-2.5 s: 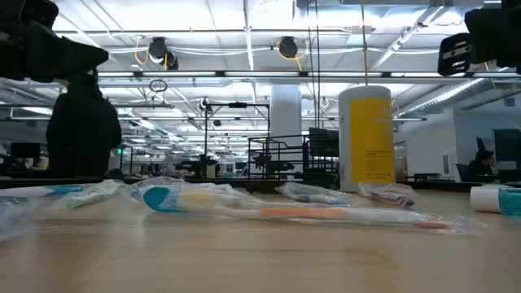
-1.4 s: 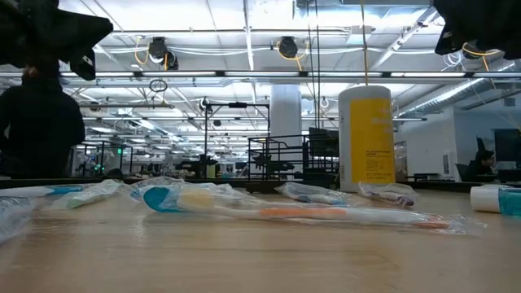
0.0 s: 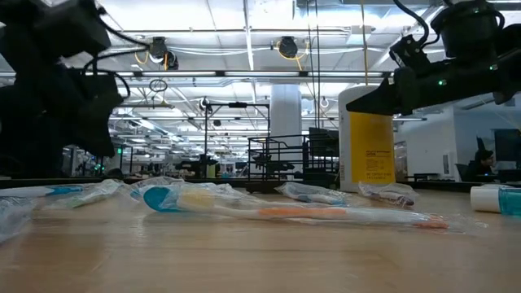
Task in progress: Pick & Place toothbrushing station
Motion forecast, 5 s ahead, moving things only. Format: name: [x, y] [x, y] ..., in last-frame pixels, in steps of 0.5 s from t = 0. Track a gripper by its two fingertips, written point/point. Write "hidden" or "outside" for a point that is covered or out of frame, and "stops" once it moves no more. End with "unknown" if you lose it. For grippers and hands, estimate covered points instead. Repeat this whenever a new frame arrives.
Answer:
wrapped blue and white toothbrush: [49, 191] [49, 191] [53, 191] [83, 174] [114, 156] [162, 111] [211, 65] [245, 65] [270, 78] [271, 95] [272, 113]
robot's left gripper: [105, 159]/[114, 158] [92, 189]/[104, 190] [95, 192]/[102, 193] [107, 192]/[108, 192] [159, 143]/[159, 143] [209, 45]/[209, 45] [230, 33]/[230, 33] [260, 32]/[260, 32] [281, 56]/[281, 56] [282, 90]/[282, 90] [279, 95]/[280, 94]

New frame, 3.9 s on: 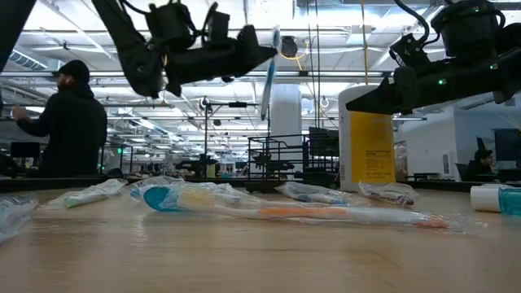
wrapped blue and white toothbrush: [270, 74] [271, 92] [272, 109] [271, 126] [269, 147] [269, 147] [269, 147] [269, 147] [269, 147] [268, 145] [266, 137]
robot's left gripper: [277, 51]/[277, 51] [283, 85]/[283, 85] [278, 95]/[280, 94] [273, 98]/[278, 97] [273, 95]/[283, 93] [263, 100]/[274, 97] [269, 123]/[279, 119] [269, 125]/[279, 120] [271, 125]/[281, 120] [275, 124]/[280, 121] [279, 112]/[281, 111]

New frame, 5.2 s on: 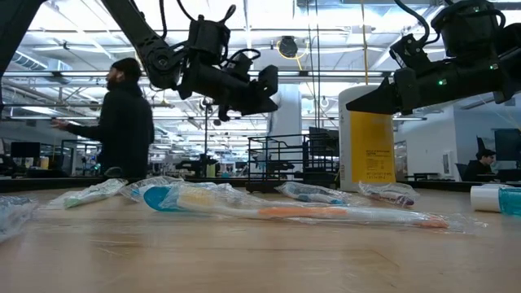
wrapped blue and white toothbrush: [265, 132] [264, 134] [262, 136] [260, 139] [263, 142] [270, 141] stops
robot's left gripper: [276, 107]/[277, 106] [272, 98]/[273, 98] [267, 113]/[268, 113] [262, 116]/[263, 116] [253, 124]/[263, 126] [222, 89]/[234, 90] [166, 81]/[174, 79] [172, 111]/[176, 104] stops
robot's right gripper: [346, 107]/[348, 108] [346, 107]/[348, 108] [346, 107]/[348, 108] [346, 107]/[348, 108] [346, 107]/[348, 108] [346, 107]/[348, 108] [344, 95]/[346, 95] [343, 98]/[345, 101] [342, 106]/[343, 112] [342, 124]/[343, 131] [333, 112]/[331, 120]

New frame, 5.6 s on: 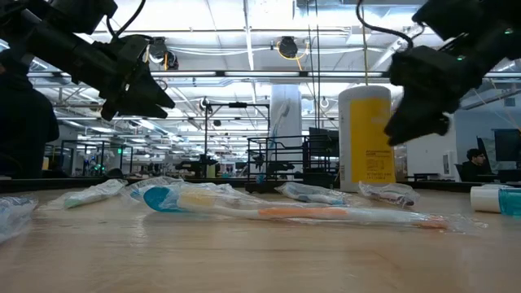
wrapped green and white toothbrush: [511, 191] [511, 191] hidden hidden hidden [499, 191] [487, 192] [480, 192] [480, 192] [474, 189] [437, 158]
robot's right gripper: [390, 133]/[395, 143] [439, 155]/[451, 162] [477, 176]/[493, 176] [495, 187]/[513, 183] [505, 190]/[512, 187] [492, 189]/[492, 189] [454, 161]/[454, 161] [474, 172]/[476, 172] [467, 188]/[472, 188] [459, 196]/[461, 196] [408, 154]/[408, 154]

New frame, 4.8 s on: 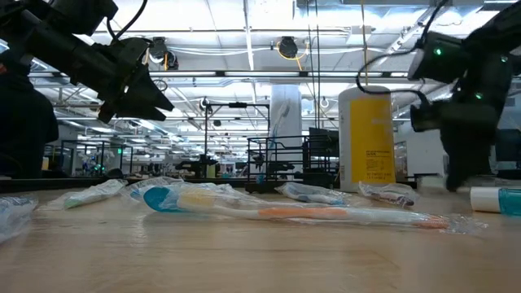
wrapped green and white toothbrush: [467, 186] [393, 116] [339, 73] [323, 79] [314, 94] [302, 106] [290, 117] [281, 126] [281, 126] [282, 127] [284, 119]
robot's right gripper: [448, 184]/[448, 185] [353, 88]/[353, 89] [324, 25]/[323, 26] [309, 47]/[309, 47] [304, 78]/[304, 78] [308, 74]/[308, 74] [304, 76]/[309, 77] [303, 54]/[310, 57] [268, 85]/[270, 85] [255, 120]/[258, 116] [262, 123]/[263, 122]

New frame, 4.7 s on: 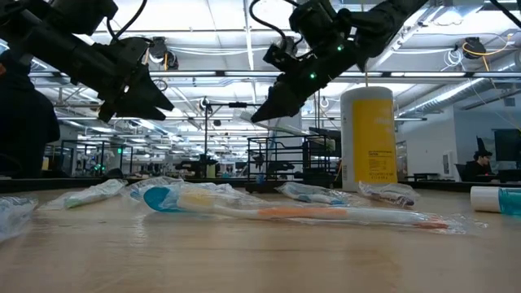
wrapped green and white toothbrush: [282, 128] [286, 113] [291, 98] [303, 94] [308, 100] [304, 113] [310, 119] [314, 123] [314, 126] [315, 132] [320, 133]
robot's right gripper: [256, 119]/[260, 115] [262, 122]/[262, 121] [271, 81]/[271, 81] [304, 58]/[304, 58] [295, 68]/[295, 68] [294, 89]/[294, 89] [302, 95]/[302, 95] [307, 98]/[307, 98] [309, 116]/[309, 116] [313, 113]/[313, 113] [321, 113]/[321, 113]

